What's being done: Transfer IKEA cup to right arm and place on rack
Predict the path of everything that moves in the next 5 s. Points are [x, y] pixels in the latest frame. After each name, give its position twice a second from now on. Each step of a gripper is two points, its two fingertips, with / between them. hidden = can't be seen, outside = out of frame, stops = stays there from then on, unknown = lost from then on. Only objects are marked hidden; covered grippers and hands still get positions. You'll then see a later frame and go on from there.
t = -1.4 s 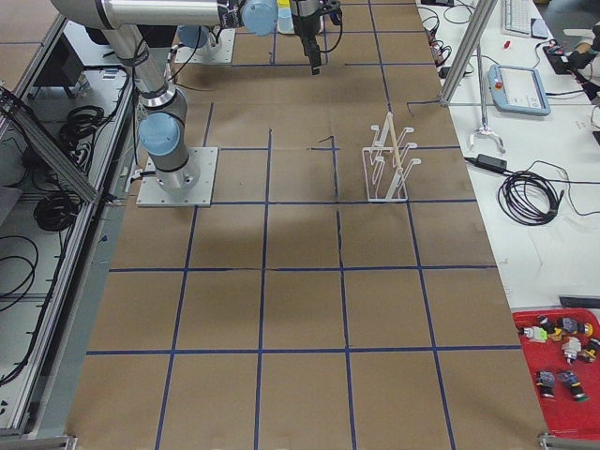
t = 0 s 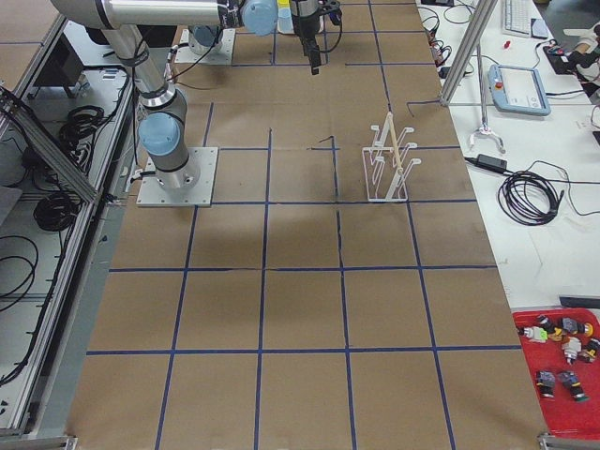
robot's left gripper: outside [321, 1]/[320, 12] [317, 14]/[316, 24] [314, 14]/[314, 24] [315, 15]/[315, 22] [316, 17]/[316, 17] [322, 1]/[322, 1] outside outside outside outside
robot's right gripper: [308, 56]/[315, 74] [308, 57]/[315, 74] [310, 59]/[317, 77] [313, 62]/[317, 80] [319, 56]/[322, 75] [339, 45]/[336, 68] [348, 33]/[337, 59] [342, 37]/[327, 61] [335, 38]/[322, 62] [336, 31]/[323, 55] [339, 33]/[326, 58]

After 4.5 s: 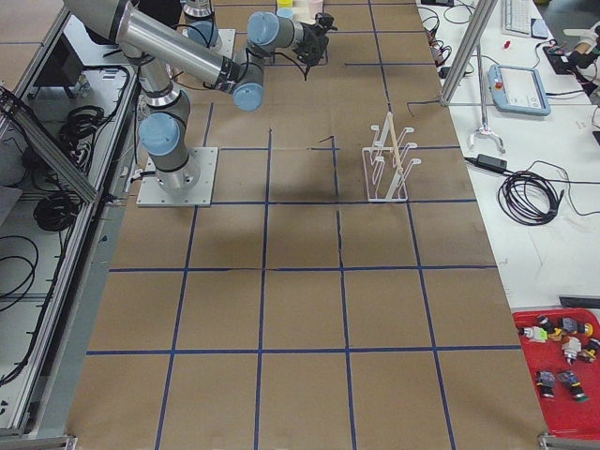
white cup: hidden [379, 1] [372, 10] [369, 16] [366, 21] [364, 26] stops
robot's left gripper: outside outside [363, 8]/[362, 8] [360, 19]/[360, 19] [353, 28]/[352, 28] stops
robot's right gripper: [336, 30]/[323, 55] [339, 34]/[326, 58] [343, 34]/[330, 58] [346, 33]/[333, 57] [351, 34]/[338, 57] [359, 31]/[346, 54] [366, 28]/[351, 49] [370, 26]/[354, 48] [370, 25]/[355, 47] stops

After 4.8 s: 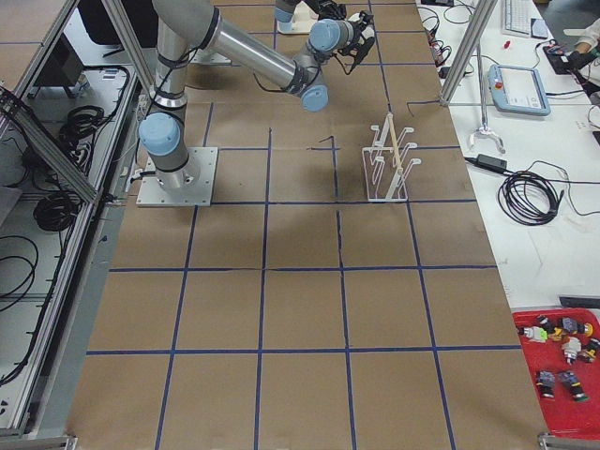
white cup: [361, 29] [361, 29] [362, 30] [363, 31] [380, 43] [398, 57] [414, 76] [423, 100] [421, 111] [416, 123] [409, 134]
robot's left gripper: [350, 30]/[349, 30] [350, 29]/[350, 30] [354, 29]/[350, 31] [357, 19]/[343, 25] [352, 8]/[338, 15] [357, 2]/[346, 9] [364, 5]/[362, 14] [356, 8]/[357, 19] outside/[331, 1] outside outside
robot's right gripper: [370, 24]/[356, 44] [371, 28]/[360, 44] [371, 29]/[360, 45] [371, 29]/[360, 45] [382, 29]/[372, 47] [404, 42]/[400, 63] [420, 73]/[422, 91] [429, 91]/[432, 107] [427, 104]/[430, 119] [421, 115]/[424, 129] [417, 114]/[420, 133]

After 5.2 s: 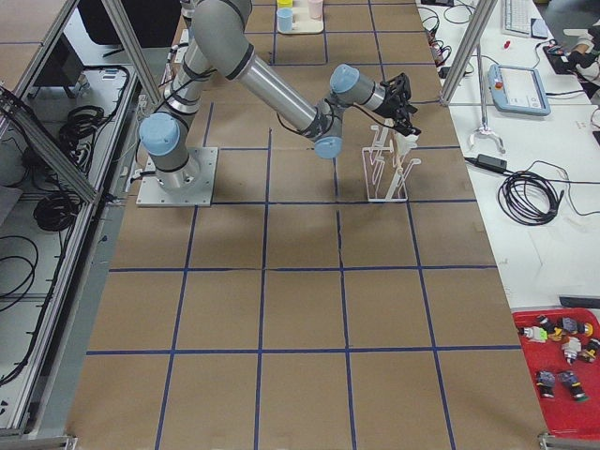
robot's left gripper: outside outside outside [287, 4]/[287, 13] [283, 14]/[282, 24] [282, 17]/[282, 26] [283, 22]/[283, 23] [291, 11]/[291, 11] outside outside outside
robot's right gripper: [417, 113]/[420, 133] [419, 101]/[422, 122] [412, 72]/[413, 95] [397, 42]/[392, 70] [384, 24]/[372, 50] [382, 26]/[367, 50] [382, 27]/[367, 51] [373, 50]/[354, 68] [361, 66]/[340, 80] stops

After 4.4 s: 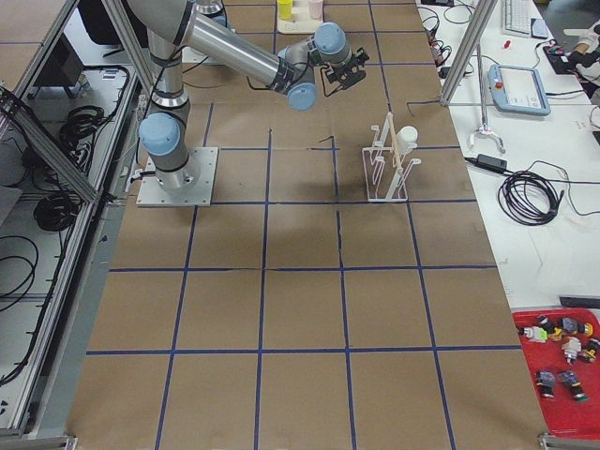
robot's left gripper: outside outside outside outside [374, 7]/[373, 7] [364, 18]/[364, 18] [358, 23]/[358, 23] stops
robot's right gripper: [362, 66]/[340, 79] [362, 65]/[341, 79] [362, 65]/[341, 78] [366, 64]/[345, 79] [376, 44]/[359, 65] [374, 28]/[360, 51] [370, 20]/[356, 44] [372, 17]/[358, 40] [374, 16]/[361, 38] stops

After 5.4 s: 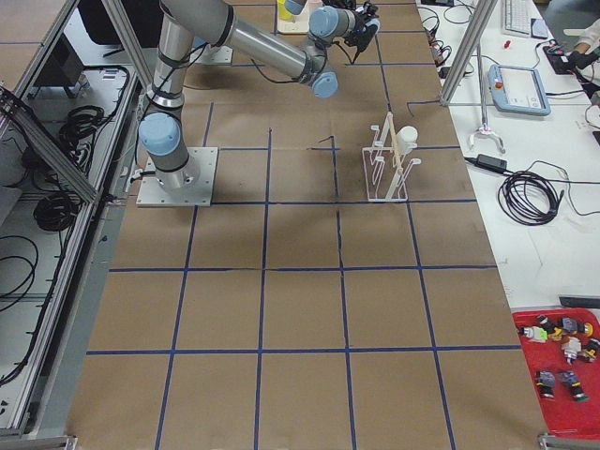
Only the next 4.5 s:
light blue cup: [367, 21] [367, 21] [367, 21] [374, 23] [385, 27] [410, 52] [432, 80] [434, 106] [431, 132] [429, 151]
robot's left gripper: [357, 24]/[356, 25] [361, 22]/[355, 24] [365, 17]/[350, 22] [368, 4]/[352, 10] outside/[363, 3] outside/[380, 4] outside/[358, 11] outside outside outside
robot's right gripper: [376, 18]/[366, 35] [376, 17]/[366, 34] [376, 16]/[366, 33] [377, 15]/[368, 31] [391, 20]/[385, 40] [415, 45]/[415, 65] [437, 71]/[443, 87] [447, 115]/[454, 131] [443, 135]/[450, 151] [432, 142]/[438, 157]

